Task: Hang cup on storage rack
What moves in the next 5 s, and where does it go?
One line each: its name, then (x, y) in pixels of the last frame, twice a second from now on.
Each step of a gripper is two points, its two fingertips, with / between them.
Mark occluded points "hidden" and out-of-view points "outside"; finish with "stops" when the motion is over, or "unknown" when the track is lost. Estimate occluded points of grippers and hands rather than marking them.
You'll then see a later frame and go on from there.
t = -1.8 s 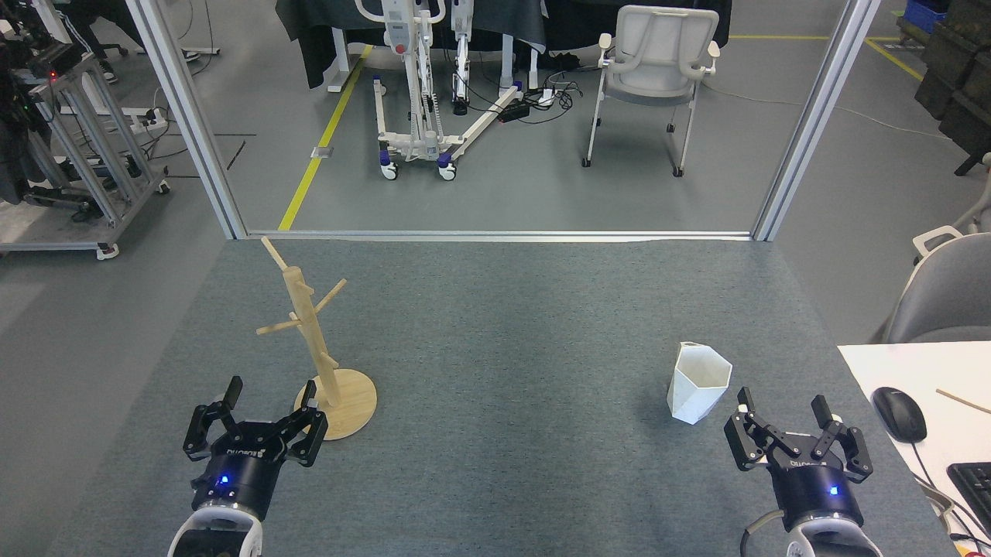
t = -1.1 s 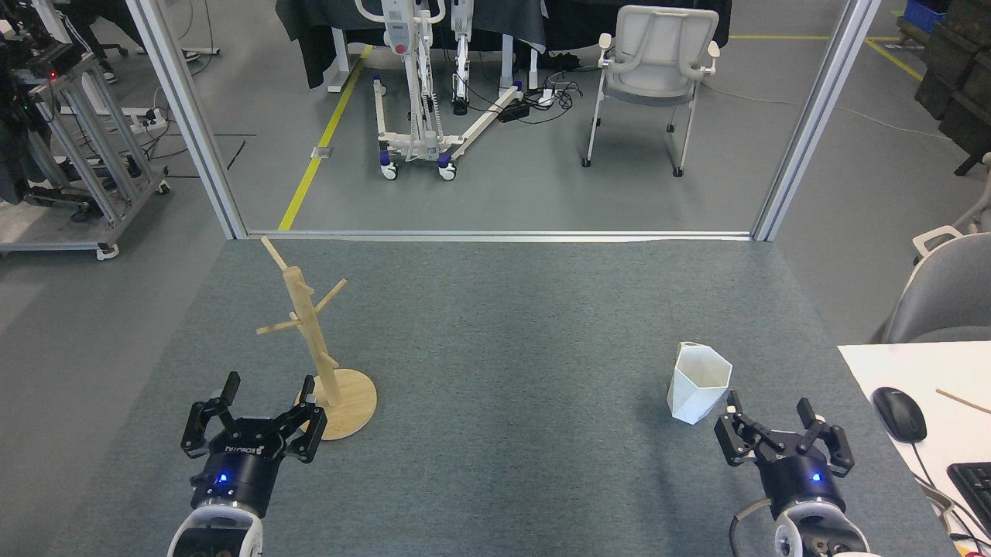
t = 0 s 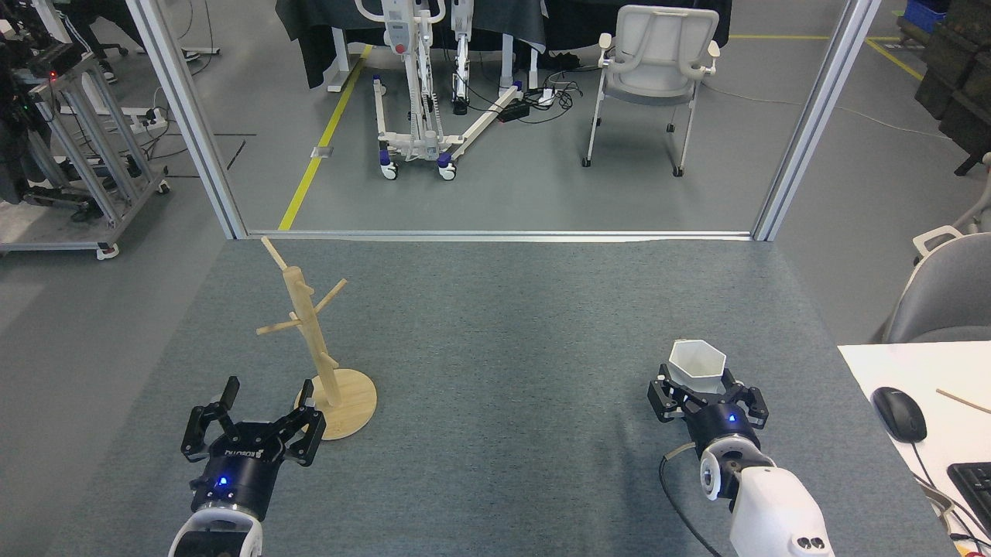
white hexagonal cup: (694, 379) (700, 382) (697, 367) (684, 345) (619, 301) (538, 249) (532, 227) (489, 266) (484, 258) (498, 246) (497, 241)
robot's left gripper: (239, 377)/(307, 380) (240, 380)/(308, 383) (241, 386)/(308, 389) (241, 383)/(308, 386) (238, 386)/(305, 388) (228, 393)/(299, 397) (302, 395)/(360, 399) (367, 338)/(422, 341) (403, 331)/(460, 335) (407, 322)/(468, 327) (442, 318)/(510, 341)
robot's right gripper: (724, 374)/(668, 370) (738, 366)/(681, 361) (724, 364)/(689, 361) (711, 319)/(692, 320) (618, 273)/(606, 280) (544, 217)/(533, 222) (570, 177)/(550, 175) (504, 236)/(482, 236) (499, 232)/(476, 232) (526, 208)/(504, 206) (519, 212)/(496, 209)

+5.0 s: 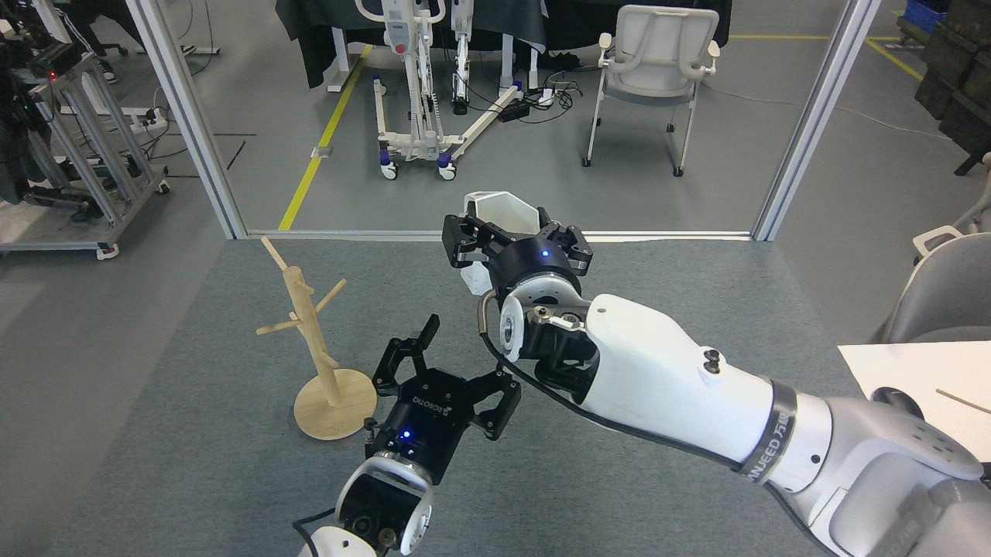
white hexagonal cup: (497, 241) (494, 244) (486, 252) (482, 254) (482, 256) (481, 257) (484, 258) (465, 302) (412, 360) (356, 377) (299, 369)
robot's left gripper: (443, 318)/(510, 341) (469, 308)/(535, 327) (451, 289)/(516, 301) (452, 272)/(515, 282) (468, 263)/(506, 269) (474, 269)/(504, 274) (478, 268)/(506, 273) (468, 284)/(498, 295) (393, 369)/(422, 380) (327, 384)/(359, 389) (293, 378)/(326, 381)
robot's right gripper: (519, 212)/(496, 209) (517, 215)/(495, 213) (508, 223)/(486, 221) (503, 223)/(481, 221) (516, 230)/(466, 225) (524, 238)/(453, 230) (552, 161)/(476, 152) (679, 204)/(617, 202) (721, 347)/(661, 348) (715, 376)/(656, 378) (716, 374)/(656, 376)

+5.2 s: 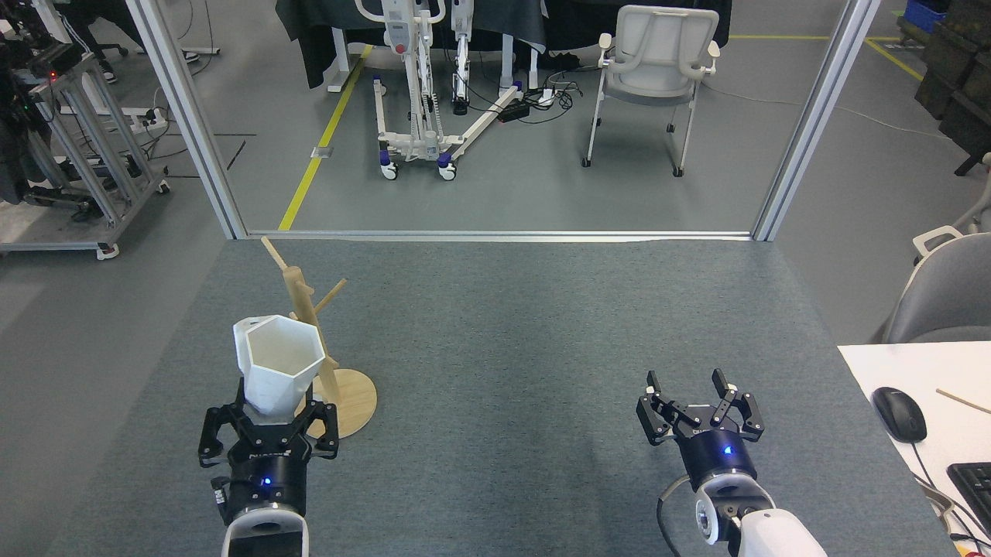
white hexagonal cup: (279, 365) (264, 360) (278, 354) (286, 351) (300, 354) (303, 354) (308, 352) stops
robot's left gripper: (258, 376)/(293, 375) (246, 371)/(281, 370) (258, 362)/(292, 363) (268, 360)/(302, 361) (280, 362)/(314, 364) (282, 359)/(316, 361) (290, 359)/(323, 362) stops
robot's right gripper: (716, 374)/(657, 376) (716, 375)/(657, 377) (716, 375)/(657, 377) (716, 374)/(657, 376) (716, 373)/(657, 376) (717, 374)/(658, 376) (717, 376)/(658, 378) (715, 376)/(655, 379) (707, 374)/(647, 377) (685, 394)/(627, 398) (666, 403)/(609, 410)

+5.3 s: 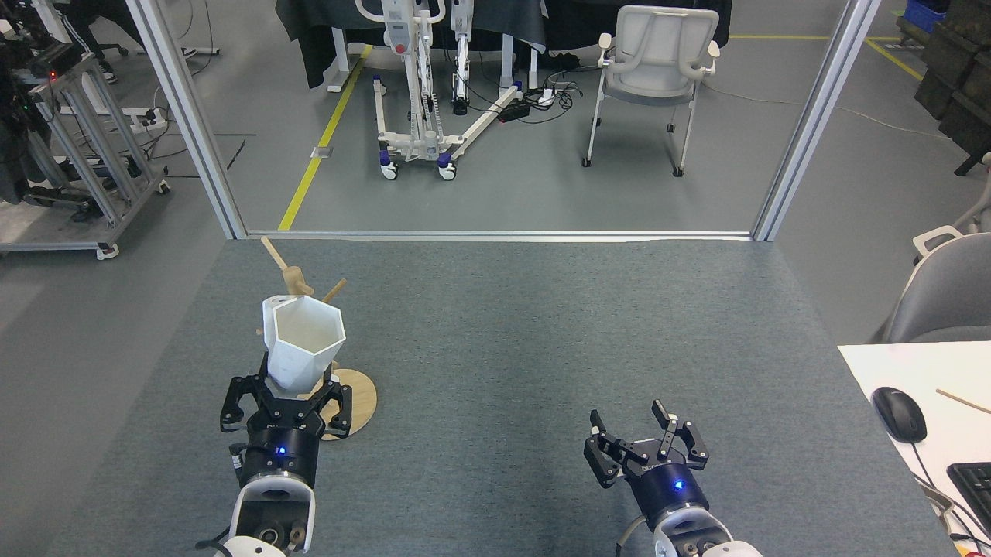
white hexagonal cup: (302, 344) (291, 344) (283, 353) (276, 356) (271, 349) (272, 348) (279, 346) (285, 345) (289, 346) (297, 346) (297, 355)
robot's left gripper: (281, 352)/(316, 355) (273, 352)/(308, 354) (265, 358)/(301, 359) (259, 371)/(296, 370) (252, 360)/(288, 360) (254, 359)/(290, 360) (261, 358)/(297, 359) (268, 355)/(304, 357) (272, 356)/(310, 358) (264, 361)/(330, 366) (259, 355)/(330, 359)
robot's right gripper: (655, 405)/(599, 415) (646, 390)/(589, 401) (643, 384)/(587, 397) (631, 384)/(577, 400) (621, 378)/(567, 394) (617, 374)/(563, 390) (618, 373)/(565, 389) (620, 370)/(566, 385) (620, 369)/(566, 385) (619, 359)/(565, 375) (626, 360)/(573, 376)

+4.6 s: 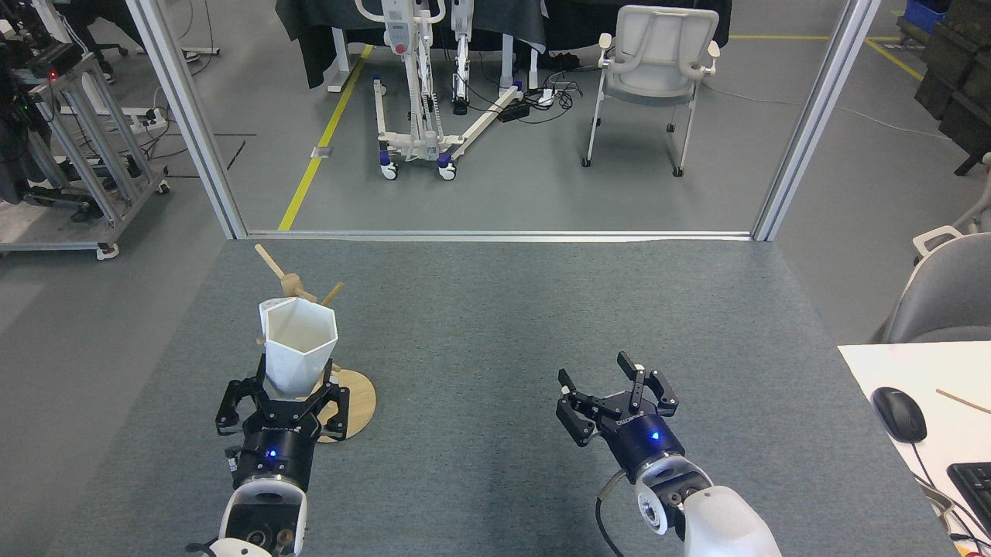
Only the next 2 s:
white hexagonal cup: (297, 345) (297, 357) (294, 365) stops
robot's left gripper: (261, 359)/(331, 364) (258, 355)/(330, 359) (202, 402)/(279, 391) (286, 362)/(360, 374) (390, 365)/(460, 371)
robot's right gripper: (620, 359)/(565, 375) (626, 359)/(573, 376) (654, 308)/(597, 316) (752, 285)/(689, 281) (796, 330)/(733, 321)

